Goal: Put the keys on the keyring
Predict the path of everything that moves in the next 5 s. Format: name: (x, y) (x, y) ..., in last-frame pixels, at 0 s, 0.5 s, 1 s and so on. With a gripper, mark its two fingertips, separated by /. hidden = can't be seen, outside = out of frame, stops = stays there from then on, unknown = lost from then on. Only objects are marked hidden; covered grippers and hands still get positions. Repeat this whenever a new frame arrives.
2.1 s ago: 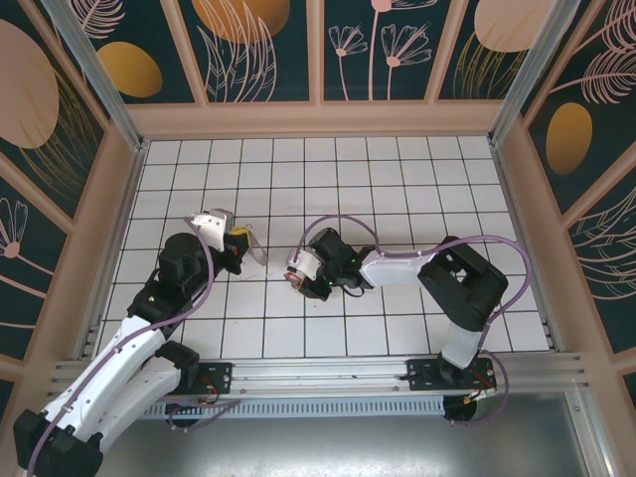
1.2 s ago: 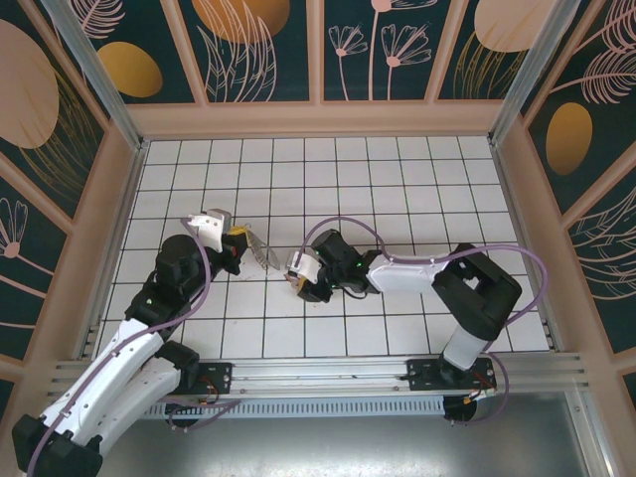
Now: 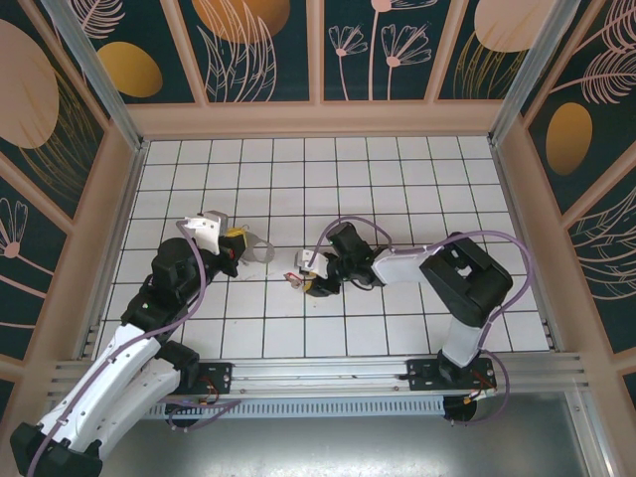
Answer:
metal keyring holder with rings: (257, 248) (254, 245) (258, 248) (262, 251) (268, 255) (283, 266) (289, 275) (286, 281) (288, 284) stops
key with red tag: (293, 279) (293, 279) (297, 275) (300, 271) (304, 267) (310, 264) (307, 266) (298, 271) stops
robot's left gripper: (243, 231)/(243, 231) (243, 231)/(243, 231) (242, 231)/(242, 231) (242, 231)/(242, 231) (261, 238)/(261, 238) (276, 244)/(276, 244) (280, 256)/(280, 256) (284, 260)/(284, 260) (285, 264)/(285, 264) stops
robot's right gripper: (305, 288)/(306, 276) (303, 287)/(303, 280) (303, 283)/(303, 281) (303, 279)/(303, 279) (311, 265)/(311, 265) (324, 258)/(324, 258) (308, 262)/(308, 262) (299, 267)/(299, 267) stops

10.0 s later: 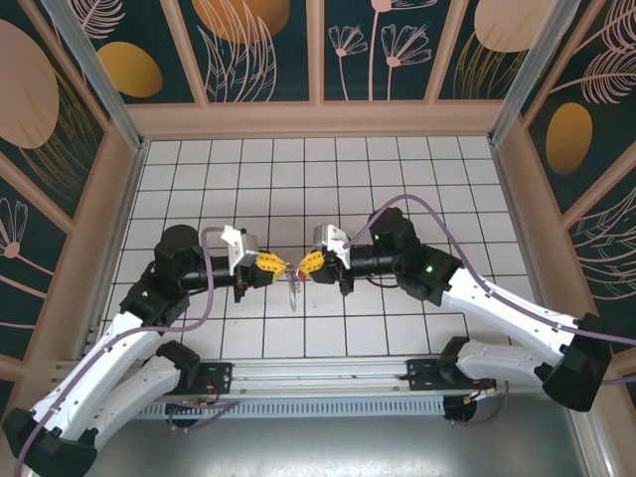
metal keyring holder with rings: (293, 287) (292, 293) (291, 299) stops
key with red tag: (300, 273) (300, 279) (301, 285) stops
robot's left gripper: (285, 266)/(285, 266) (285, 276)/(285, 276) (287, 280)/(287, 280) stops
robot's right gripper: (301, 269)/(301, 269) (307, 279)/(307, 279) (305, 287)/(305, 287) (303, 287)/(303, 287) (303, 287)/(303, 287) (300, 284)/(300, 284) (301, 282)/(301, 282) (303, 280)/(303, 280) (303, 282)/(303, 282) stops

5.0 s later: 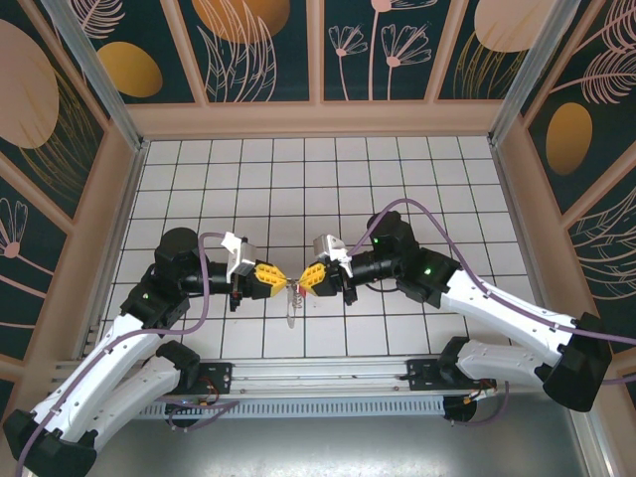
robot's right gripper: (301, 285)/(301, 285) (300, 284)/(300, 284) (299, 280)/(299, 280) (299, 279)/(299, 279) (298, 278)/(298, 278) (297, 277)/(297, 277) stops

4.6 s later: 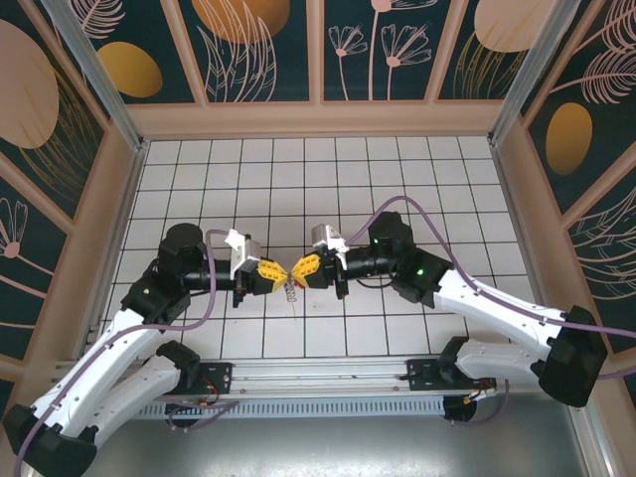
key with red tag: (295, 280) (295, 280) (294, 279) (293, 278) (292, 276) (291, 275) (291, 275) (290, 274) (290, 272) (289, 270) (290, 267)
robot's left gripper: (287, 276)/(287, 276) (288, 277)/(288, 277) (288, 278)/(288, 278) (287, 278)/(287, 278) (286, 277)/(286, 277) (284, 274)/(284, 274) (282, 271)/(282, 271) (281, 269)/(281, 269) (280, 268)/(280, 268) (279, 265)/(279, 265) (280, 261)/(280, 261)
robot's right gripper: (293, 275)/(293, 275) (293, 276)/(293, 276) (292, 276)/(292, 276) (291, 274)/(291, 274) (288, 272)/(288, 272) (288, 271)/(288, 271) (288, 267)/(288, 267) (288, 266)/(288, 266) (288, 267)/(288, 267) (288, 272)/(288, 264) (306, 273)/(307, 259)

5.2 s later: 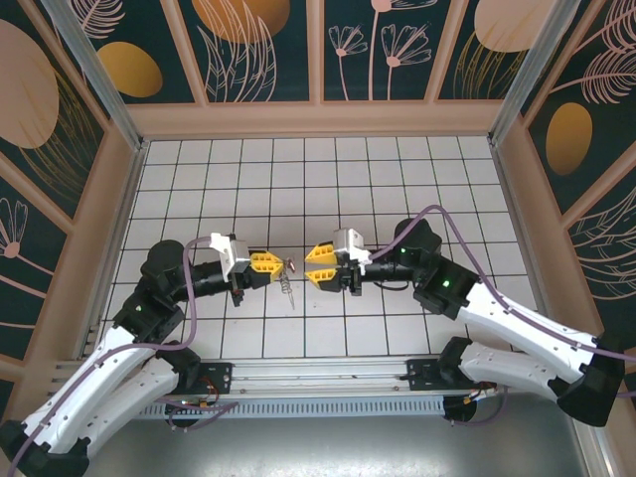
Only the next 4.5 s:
robot's left gripper: (282, 264)/(282, 264) (283, 263)/(283, 263) (284, 264)/(284, 264) (285, 264)/(285, 264) (285, 264)/(285, 264) (284, 261)/(284, 261) (285, 250)/(286, 253) (285, 256)/(285, 256) stops
robot's right gripper: (306, 274)/(307, 261) (296, 273)/(296, 264) (295, 266)/(296, 254) (290, 270)/(290, 256) (289, 267)/(289, 260) (289, 261)/(289, 261) (294, 257)/(294, 257) (295, 257)/(295, 257) (291, 264)/(291, 264) (292, 266)/(292, 266)

